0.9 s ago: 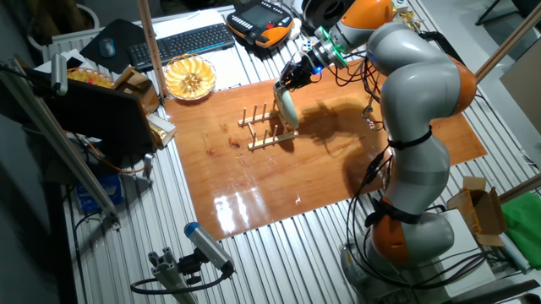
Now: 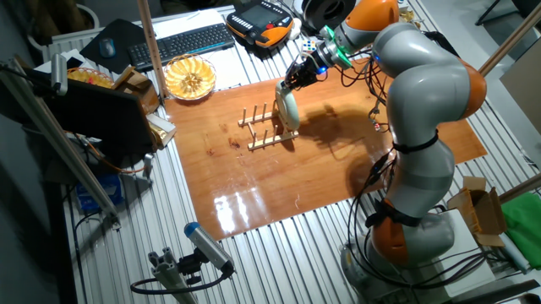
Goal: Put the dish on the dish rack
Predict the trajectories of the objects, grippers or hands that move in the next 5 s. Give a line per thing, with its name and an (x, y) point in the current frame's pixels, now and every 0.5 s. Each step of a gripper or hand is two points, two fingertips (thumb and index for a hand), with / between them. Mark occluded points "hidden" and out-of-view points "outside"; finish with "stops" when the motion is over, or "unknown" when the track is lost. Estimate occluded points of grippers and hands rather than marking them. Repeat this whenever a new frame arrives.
human hand: outside outside outside outside outside outside outside outside outside (194, 15)/(193, 21) (208, 23)/(211, 30)
gripper: (282, 86)/(286, 89) (283, 87)/(287, 90) (283, 88)/(287, 91) (283, 89)/(287, 91) (284, 89)/(289, 91) (287, 87)/(292, 89) (292, 83)/(296, 84) (298, 82)/(298, 82) (306, 87)/(306, 87) stops

